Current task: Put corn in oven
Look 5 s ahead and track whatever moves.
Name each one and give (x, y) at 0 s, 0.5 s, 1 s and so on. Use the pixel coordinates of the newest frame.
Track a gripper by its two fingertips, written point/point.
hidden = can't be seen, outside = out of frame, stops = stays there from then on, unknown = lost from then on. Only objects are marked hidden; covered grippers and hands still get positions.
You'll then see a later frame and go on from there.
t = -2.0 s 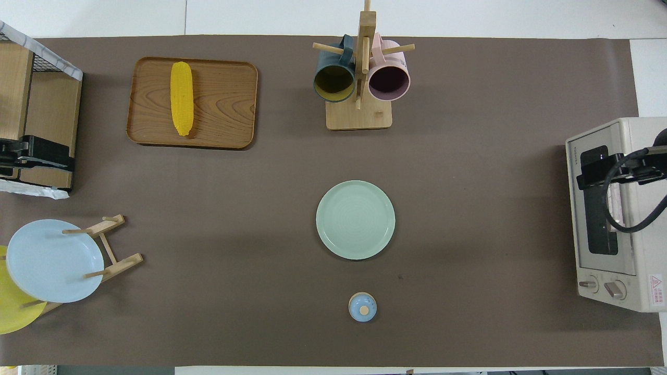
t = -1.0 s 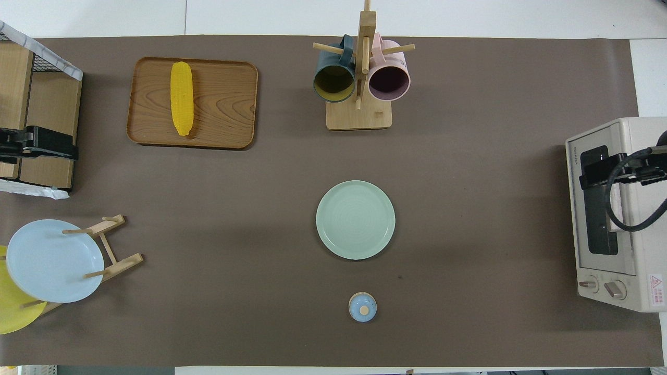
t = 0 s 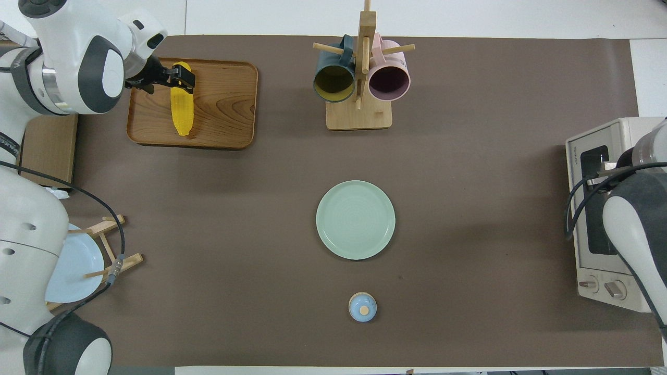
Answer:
yellow corn cob: (182, 98) (182, 98) (181, 99) (178, 96) (207, 143) (291, 207) (346, 228) (357, 232) (354, 231) (354, 230) hidden
toaster oven door with glass window: (601, 199) (601, 199) (600, 199) (585, 199) (568, 200) (551, 202) (543, 204) (541, 204) (541, 204) hidden (541, 204)
robot's left gripper: (188, 87)/(151, 87) (194, 84)/(159, 84) (193, 83)/(172, 82) (189, 78)/(168, 79) (221, 123)/(196, 126) (317, 192)/(292, 195) (360, 207)/(337, 208) (368, 213)/(347, 213) (355, 194)/(317, 196) (303, 173)/(259, 176) (200, 153)/(151, 158)
robot's right gripper: (604, 186)/(603, 186) (618, 196)/(618, 196) (617, 197)/(617, 197) (584, 198)/(584, 198) (550, 200)/(549, 200) (512, 201)/(512, 202) (500, 202)/(500, 202) (486, 197)/(485, 197) (498, 207)/(484, 207) (481, 192)/(439, 198) (385, 214)/(342, 220)

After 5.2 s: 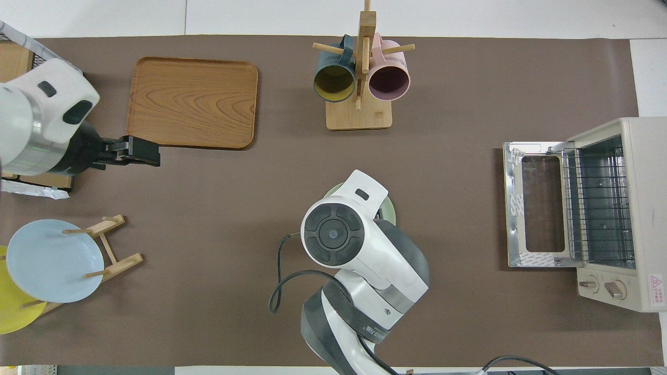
yellow corn cob: hidden (354, 230) (354, 230) (354, 230) (356, 230) (386, 211) (456, 184) (507, 186) hidden hidden hidden
pale green plate: (355, 220) (355, 220) (355, 220) (355, 220) (358, 223) (380, 208) (449, 185) (501, 191) hidden hidden hidden
robot's left gripper: (158, 157)/(107, 161) (95, 178)/(38, 180) (94, 179)/(37, 181) (92, 174)/(35, 176) (102, 161)/(48, 163) (97, 165)/(42, 168) (82, 173)/(23, 176) (84, 173)/(25, 176) (93, 169)/(36, 172) (90, 166)/(33, 168) (89, 167)/(33, 167)
robot's right gripper: (367, 216)/(326, 224) (337, 218)/(313, 222) (328, 226)/(307, 230) (328, 230)/(313, 232) (323, 231)/(321, 231) (344, 218)/(343, 219) (417, 184)/(416, 184) (474, 194)/(473, 195) (524, 197)/(523, 197) (544, 204)/(543, 204) (567, 207)/(559, 208)

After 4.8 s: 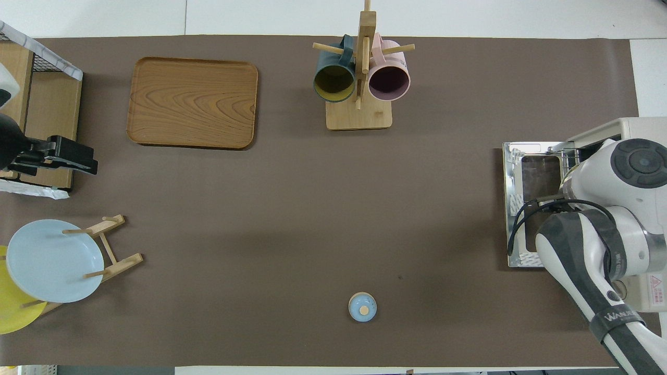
yellow corn cob: hidden hidden hidden hidden hidden (582, 201) (582, 201) (584, 200) (601, 198) (616, 197) hidden
pale green plate: hidden (592, 199) (590, 201) hidden hidden (589, 201) (589, 201) (591, 201) (608, 200) (626, 200) (631, 200)
toaster oven door with glass window: (541, 204) (541, 204) (541, 204) (541, 204) (541, 204) (541, 204) (541, 204) (542, 203) (562, 201) (589, 199) (601, 199)
robot's right gripper: (561, 206)/(560, 206) (578, 206)/(550, 210) (555, 202)/(546, 203) (528, 199)/(524, 200) (490, 212)/(490, 212) (488, 233)/(488, 233) (495, 236)/(495, 236) (505, 236)/(505, 236) (536, 230)/(536, 230) (608, 226)/(607, 226) (620, 215)/(610, 217)

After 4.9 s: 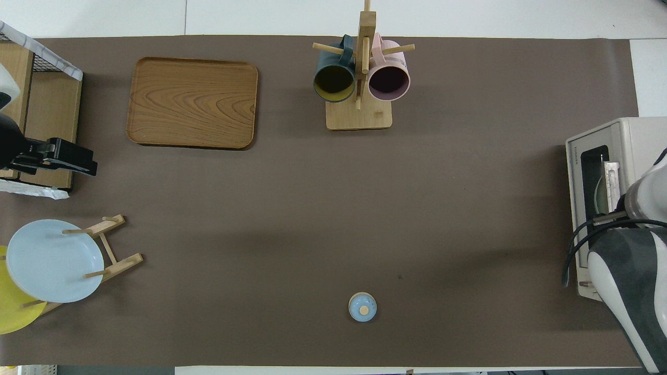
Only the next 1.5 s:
robot's right gripper: (620, 218)/(614, 219) (629, 188)/(581, 196) (616, 185)/(560, 192) (632, 189)/(575, 194)

